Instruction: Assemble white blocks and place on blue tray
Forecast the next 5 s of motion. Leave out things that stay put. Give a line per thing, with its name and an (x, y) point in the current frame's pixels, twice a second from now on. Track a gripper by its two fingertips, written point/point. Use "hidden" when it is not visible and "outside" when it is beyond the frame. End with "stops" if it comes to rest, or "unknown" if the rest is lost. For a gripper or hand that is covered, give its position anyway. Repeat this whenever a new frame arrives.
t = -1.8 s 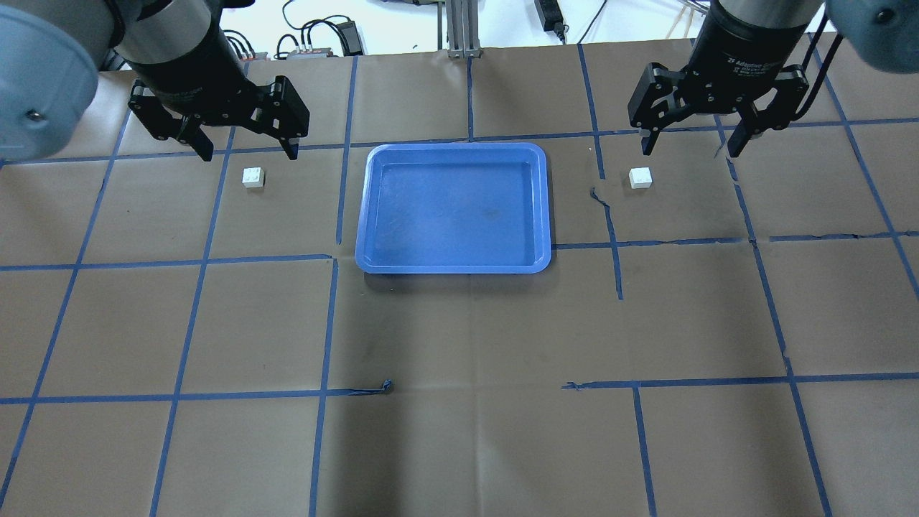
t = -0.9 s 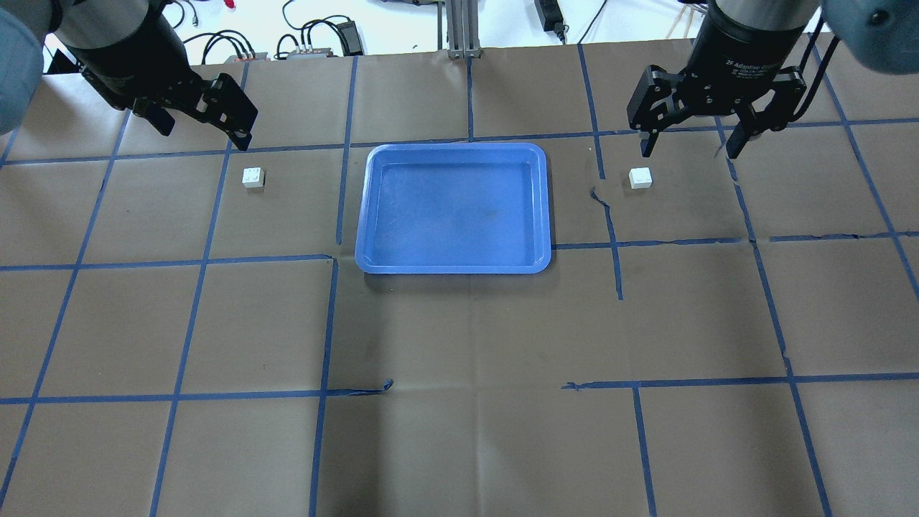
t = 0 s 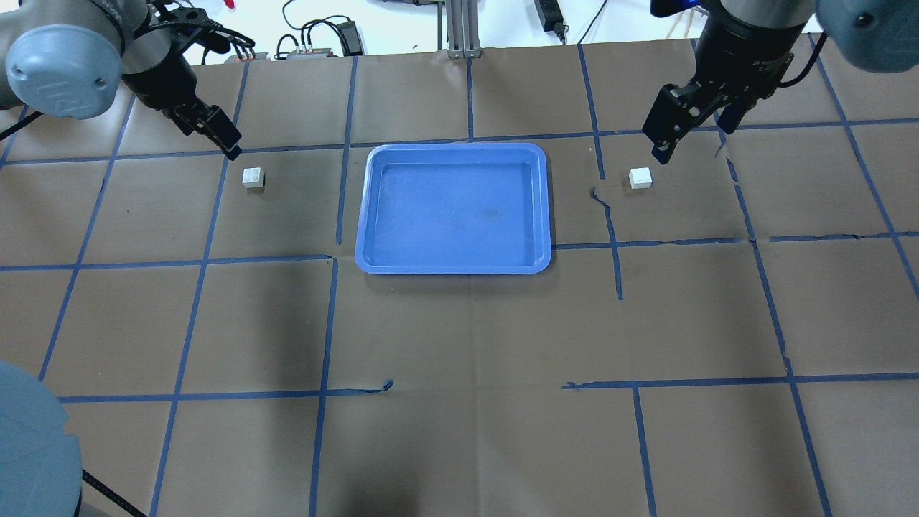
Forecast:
small white block: (253, 178) (253, 178) (253, 178) (251, 176) (248, 174) (249, 164) (310, 151) (357, 172) (393, 193) (411, 203) (430, 210)
small white block: (640, 178) (640, 178) (640, 178) (640, 178) (640, 178) (640, 178) (640, 178) (640, 177) (638, 175) (645, 155) (654, 135)
robot's left gripper: (192, 131)/(234, 153) (198, 136)/(239, 149) (210, 156)/(253, 159) (226, 172)/(265, 172) (233, 177)/(265, 177) (242, 167)/(259, 168) (305, 153)/(321, 158) (370, 167)/(385, 179) (391, 185)/(397, 202) (419, 196)/(420, 213) (431, 203)/(432, 219)
robot's right gripper: (662, 157)/(722, 130) (718, 150)/(747, 106) (761, 140)/(756, 88) (725, 142)/(713, 94) (686, 160)/(675, 118) (657, 179)/(648, 140) (651, 194)/(641, 156) (648, 192)/(639, 160) (644, 183)/(640, 165) (650, 167)/(646, 152) (659, 142)/(656, 126)

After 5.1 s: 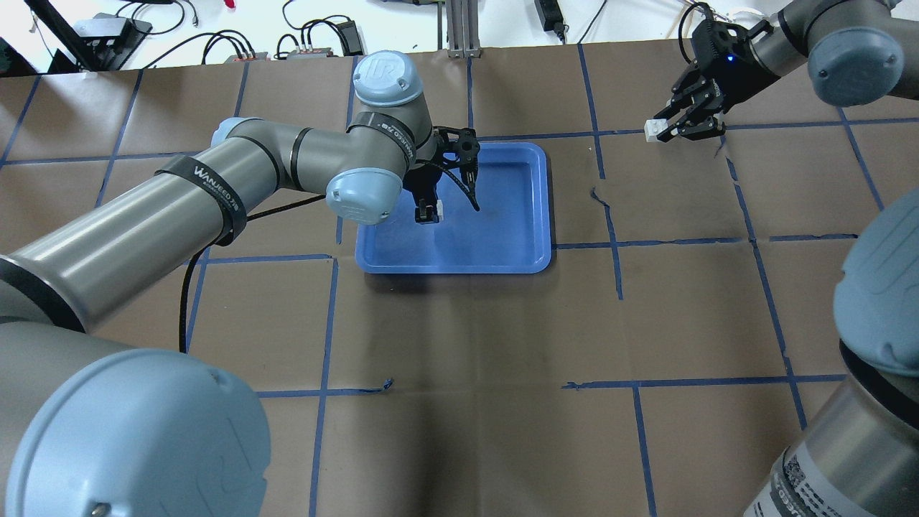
small white block: (656, 131) (648, 137) (644, 144) (640, 148) (621, 153) (553, 164) (485, 178) (462, 197) (463, 212) (458, 219) (453, 223)
robot's left gripper: (432, 203)/(433, 220) (435, 205)/(436, 221) (435, 197)/(436, 231) (433, 196)/(434, 231) (419, 172)/(425, 210) (369, 153)/(393, 191) (319, 149)/(364, 185) (288, 163)/(353, 175) (272, 173)/(347, 172) (269, 173)/(344, 167) (258, 174)/(333, 166)
robot's right gripper: (660, 138)/(657, 122) (653, 145)/(649, 128) (648, 155)/(644, 137) (646, 157)/(643, 139) (626, 163)/(623, 145) (558, 171)/(558, 154) (486, 188)/(488, 171) (462, 207)/(464, 190) (465, 222)/(467, 206) (461, 227)/(463, 211) (455, 231)/(456, 215)

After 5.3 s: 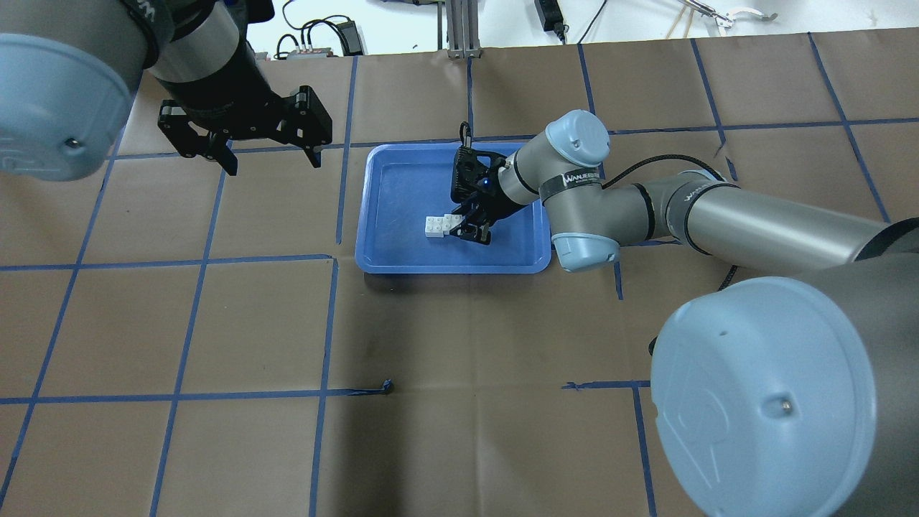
robot's left gripper: (239, 168)/(315, 160) (223, 155)/(300, 146) stops
robot's right gripper: (455, 233)/(456, 216) (455, 233)/(456, 217) (455, 234)/(457, 218) (454, 234)/(457, 218) (454, 235)/(457, 218) (450, 243)/(454, 206) (453, 237)/(459, 194) (484, 225)/(496, 184) (543, 191)/(578, 161) (599, 155)/(662, 145) (650, 139)/(728, 139)

